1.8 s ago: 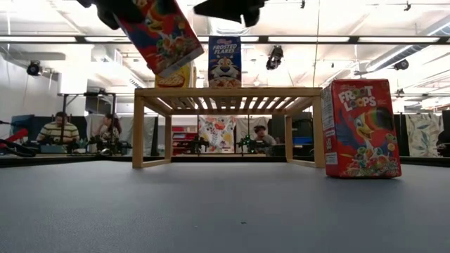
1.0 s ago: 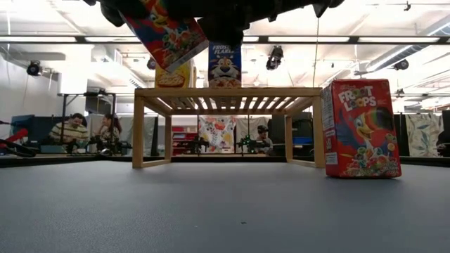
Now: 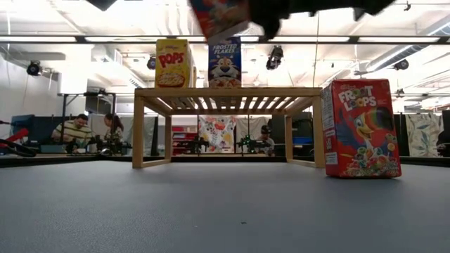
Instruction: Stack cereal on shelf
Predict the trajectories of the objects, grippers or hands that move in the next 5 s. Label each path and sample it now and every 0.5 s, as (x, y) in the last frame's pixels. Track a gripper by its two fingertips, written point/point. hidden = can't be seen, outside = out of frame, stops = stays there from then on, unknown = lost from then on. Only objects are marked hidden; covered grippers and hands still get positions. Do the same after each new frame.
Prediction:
red Froot Loops box: (217, 4) (274, 0) (278, 7) (278, 11) (282, 17) (285, 24) (289, 31) (272, 56) (272, 70) (270, 76) (270, 79)
robot's right gripper: outside outside outside/(288, 7) (289, 1)/(287, 10) (289, 1)/(287, 10) (291, 11)/(291, 19) (296, 28)/(297, 34) (279, 55)/(278, 59) (279, 77)/(277, 82) (279, 78)/(276, 82) (278, 84)/(275, 88)

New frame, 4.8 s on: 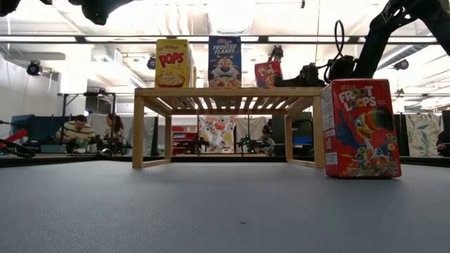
robot's right gripper: (278, 82)/(276, 86) (277, 86)/(275, 90) (279, 80)/(276, 85) (285, 73)/(282, 78) (299, 62)/(298, 67) (314, 33)/(312, 41) (324, 47)/(321, 55) (349, 83)/(348, 86) (358, 98)/(357, 100) (351, 118)/(352, 118) (353, 121)/(352, 121)

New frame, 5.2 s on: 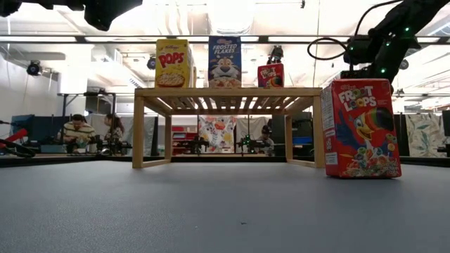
red Froot Loops box: hidden hidden (340, 74) (311, 64) (286, 57) (281, 67) (278, 71) (277, 69) (276, 68) (277, 72) (277, 72)
robot's right gripper: (352, 119)/(351, 118) (350, 109)/(350, 110) (334, 57)/(334, 60) (309, 32)/(308, 37) (281, 39)/(280, 43) (276, 52)/(275, 56) (275, 58)/(274, 61) (275, 57)/(273, 60) (273, 52)/(272, 55) (273, 58)/(271, 61) (273, 59)/(271, 62)

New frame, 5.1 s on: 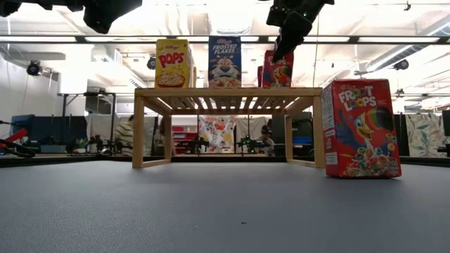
robot's left gripper: (140, 2)/outside (140, 3)/outside (140, 2)/outside (140, 3)/outside (140, 3)/outside (140, 3)/outside (140, 3)/outside (140, 4)/outside (141, 7)/outside outside (113, 14)/outside
robot's right gripper: (273, 59)/(271, 62) (273, 58)/(271, 62) (273, 58)/(271, 61) (272, 57)/(270, 60) (274, 57)/(272, 61) (273, 61)/(271, 64) (275, 55)/(272, 61) (288, 33)/(287, 39) (308, 2)/(303, 19) outside/(318, 23) (360, 11)/(336, 36)

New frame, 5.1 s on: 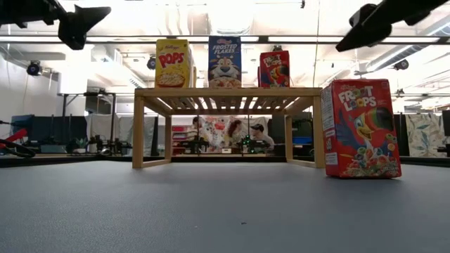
red Froot Loops box: (361, 129) (361, 129) (361, 129) (361, 129) (360, 129) (361, 127) (366, 125) (325, 61) (298, 35) (284, 52) (277, 63)
robot's left gripper: (111, 9)/outside (111, 13)/outside (113, 19)/outside stops
robot's right gripper: (366, 12)/(341, 38) (380, 34)/(355, 59) (384, 64)/(360, 81) (384, 88)/(365, 107) (388, 98)/(368, 115) (386, 98)/(371, 110) (382, 78)/(368, 90) (350, 37)/(342, 47) (311, 10)/(309, 17) (296, 35)/(295, 40) (288, 45)/(287, 50)

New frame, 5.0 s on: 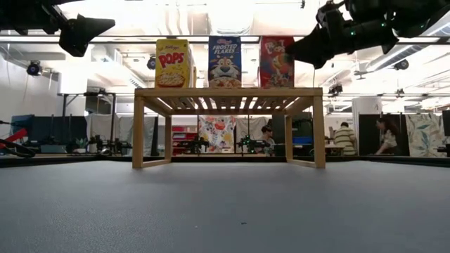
robot's left gripper: (114, 22)/outside (114, 22)/outside (112, 21)/outside (104, 39)/(100, 31) (104, 53)/(104, 53) stops
robot's right gripper: (288, 45)/(287, 50) (291, 47)/(290, 54) (312, 31)/(310, 40) (348, 33)/(345, 37) (346, 73)/(346, 73) (345, 77)/(345, 77) stops

